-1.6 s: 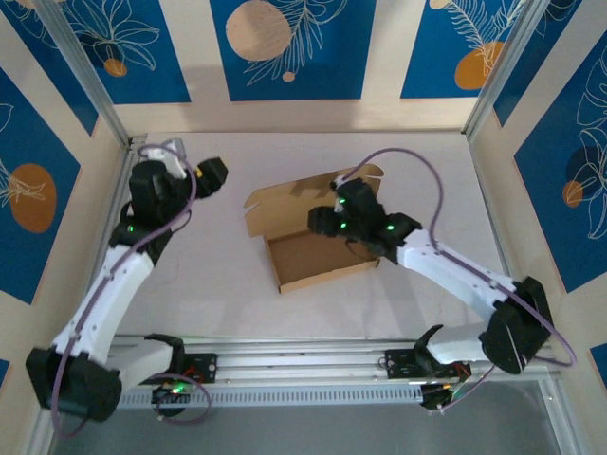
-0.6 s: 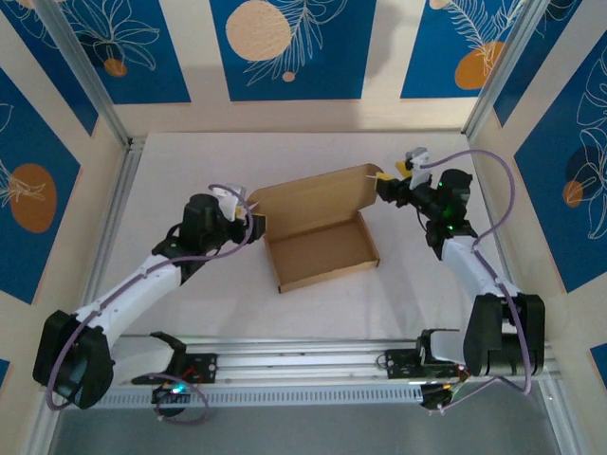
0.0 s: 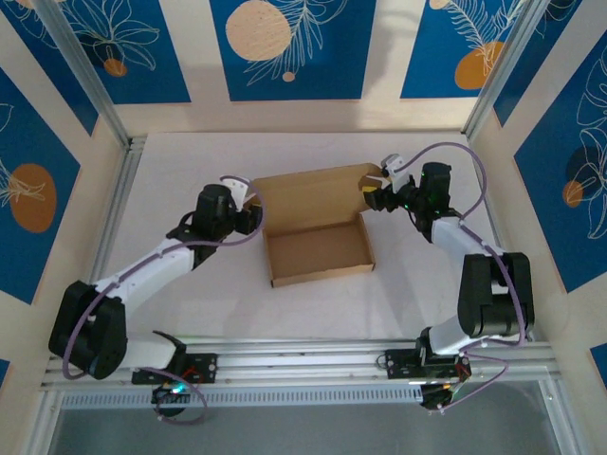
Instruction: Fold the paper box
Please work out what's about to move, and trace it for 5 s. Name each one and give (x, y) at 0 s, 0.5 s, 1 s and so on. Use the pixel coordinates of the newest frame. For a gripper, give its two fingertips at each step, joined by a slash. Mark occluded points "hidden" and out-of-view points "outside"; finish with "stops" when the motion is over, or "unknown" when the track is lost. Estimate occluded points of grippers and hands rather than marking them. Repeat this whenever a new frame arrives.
brown cardboard box: (313, 222) (306, 219) (301, 216) (303, 218) (295, 216) (289, 217) (291, 214) (300, 205) (306, 200) (309, 197) (312, 196)
robot's left gripper: (239, 201)/(260, 208) (244, 195)/(255, 199) (248, 198)/(254, 199) (248, 200)/(253, 201) (244, 199)/(250, 199) (243, 196)/(247, 196) (241, 198)/(244, 197) (242, 198)/(244, 198) (251, 191)/(252, 191) (254, 187)/(254, 187) (255, 184)/(255, 184)
robot's right gripper: (365, 188)/(381, 174) (352, 192)/(362, 183) (351, 193)/(359, 188) (346, 193)/(357, 192) (334, 196)/(347, 192) (332, 192)/(346, 194) (334, 188)/(348, 191) (354, 183)/(366, 178) (366, 179)/(378, 168) (369, 165)/(381, 152) (364, 164)/(372, 152)

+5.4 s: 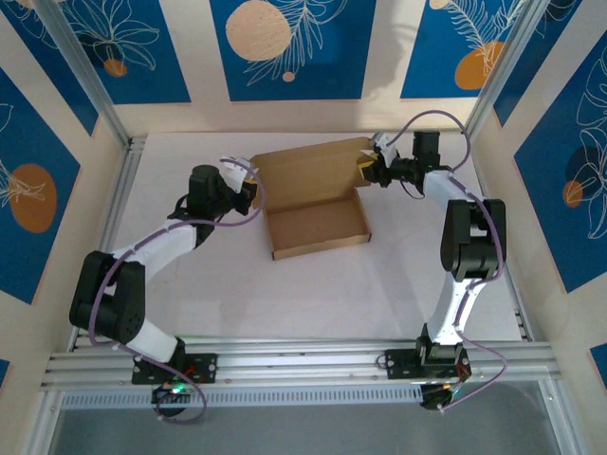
brown cardboard box: (312, 195) (312, 193) (297, 201) (301, 217) (301, 226) (306, 231) (306, 226) (307, 219) (304, 227) (302, 233) (299, 238)
robot's left gripper: (255, 182)/(255, 183) (255, 180)/(255, 180) (244, 181)/(244, 181) (247, 194)/(247, 194) (248, 204)/(248, 204) (253, 212)/(253, 212) (254, 208)/(254, 208) (255, 205)/(255, 205) (252, 213)/(253, 214) (249, 220)/(250, 220) (245, 225)/(245, 225)
robot's right gripper: (358, 167)/(361, 162) (361, 167)/(362, 166) (349, 178)/(350, 178) (356, 196)/(357, 196) (354, 204)/(355, 204) (359, 209)/(360, 209) (355, 200)/(356, 200) (353, 195)/(354, 195) (353, 203)/(354, 204) (349, 210)/(350, 210) (344, 219)/(348, 220)

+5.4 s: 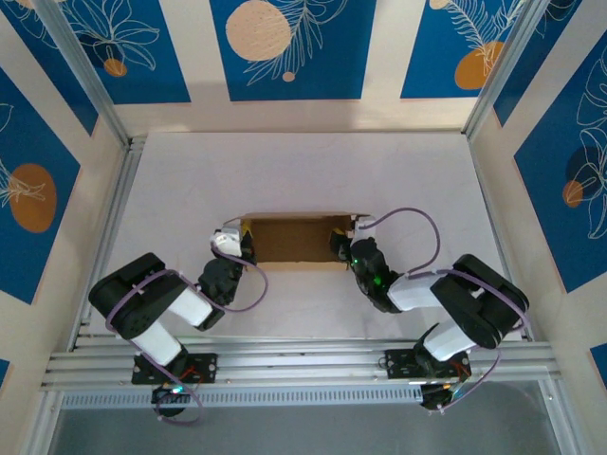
brown cardboard box: (297, 242) (296, 248) (300, 249) (298, 246) (298, 244) (300, 235) (302, 227) (304, 219) (307, 212) stops
robot's left gripper: (245, 226)/(245, 226) (245, 226)/(245, 226) (250, 225)/(250, 225) (246, 225)/(246, 225) (247, 223)/(247, 223) (250, 222)/(250, 222) (252, 225)/(253, 225) (250, 233)/(267, 237) (255, 240)/(269, 245) (248, 248)/(262, 253) (242, 218)/(259, 220)
robot's right gripper: (337, 230)/(354, 229) (327, 249)/(342, 242) (341, 241)/(357, 237) (343, 246)/(361, 242) (351, 225)/(358, 225) (295, 217)/(302, 218) (297, 216)/(304, 218) (307, 223)/(314, 226) (313, 221)/(321, 224) (315, 224)/(324, 227) (319, 210)/(329, 213)

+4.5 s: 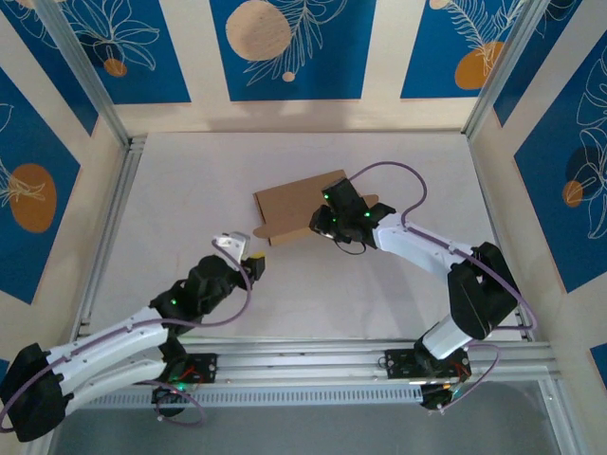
brown cardboard box: (307, 208) (307, 208) (307, 208) (309, 210) (309, 211) (309, 212) (307, 214) (305, 214) (300, 217) stops
robot's left gripper: (248, 248)/(262, 253) (242, 218)/(259, 220) (238, 214)/(254, 210) (251, 209)/(265, 203) (260, 218)/(272, 213) (261, 220)/(269, 217) (259, 216)/(265, 215) (256, 215)/(263, 214) (250, 213)/(257, 212) (252, 214)/(255, 213) (250, 211)/(252, 210)
robot's right gripper: (315, 224)/(324, 227) (319, 210)/(329, 213) (313, 202)/(320, 205) (315, 215)/(323, 218) (338, 188)/(343, 192) (343, 200)/(350, 204) (353, 192)/(367, 198) (348, 205)/(354, 207) (340, 214)/(351, 222) (336, 210)/(354, 224) (332, 211)/(340, 226)

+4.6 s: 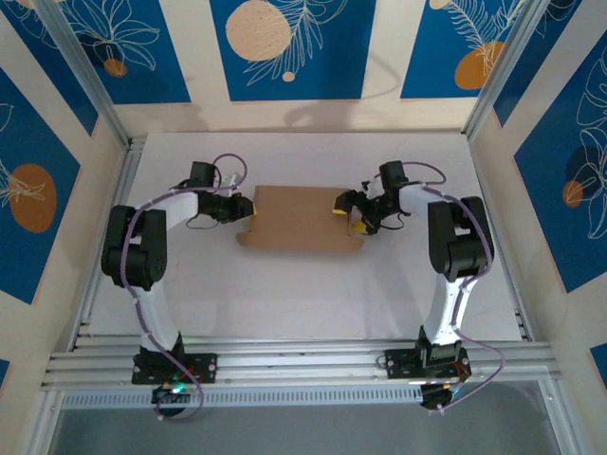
brown cardboard box: (300, 219) (299, 219) (299, 218) (301, 218) (309, 215) (312, 221) (308, 225) (306, 225) (306, 224) (300, 242) (293, 270)
robot's left gripper: (253, 214)/(256, 213) (250, 211)/(252, 210) (251, 213)/(252, 212) (252, 213)/(253, 212) (245, 214)/(255, 207) (268, 204)/(287, 224) (295, 237)/(299, 262) (304, 226)/(305, 236) (304, 222)/(305, 233) (301, 247)/(301, 269) (297, 261)/(298, 280)
robot's right gripper: (333, 211)/(350, 226) (332, 210)/(340, 226) (339, 210)/(355, 228) (326, 208)/(335, 224) (336, 207)/(341, 220) (340, 215)/(346, 228) (339, 221)/(343, 234) (343, 212)/(346, 225) (362, 202)/(370, 223) (382, 198)/(399, 210) (371, 211)/(383, 221)

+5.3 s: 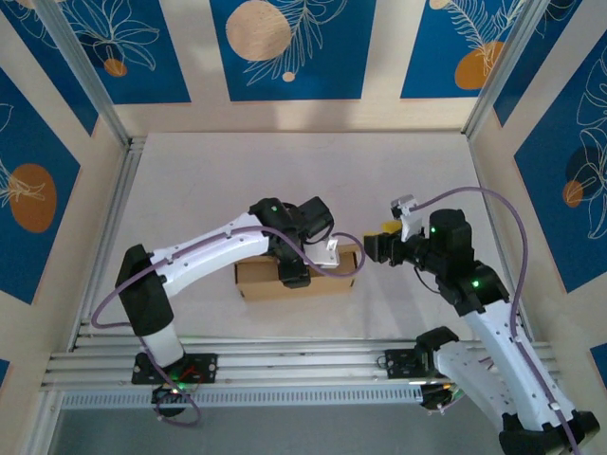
brown cardboard box: (295, 273) (298, 275) (298, 276) (298, 274) (295, 271) (293, 265) (291, 261) (293, 259) (296, 255) stops
robot's left gripper: (298, 261)/(300, 280) (301, 262)/(303, 282) (301, 263)/(303, 283) (301, 262)/(303, 281) (296, 260)/(298, 279) (294, 254)/(297, 273) (293, 248)/(298, 267) (295, 246)/(301, 265) (292, 224)/(304, 247) (234, 223)/(253, 242) (217, 237)/(235, 250)
robot's right gripper: (364, 234)/(382, 226) (359, 235)/(368, 210) (363, 252)/(368, 230) (367, 257)/(369, 247) (362, 255)/(362, 254) (357, 246)/(357, 245) (350, 239)/(351, 239) (353, 238)/(354, 237) (359, 238)/(360, 238) stops

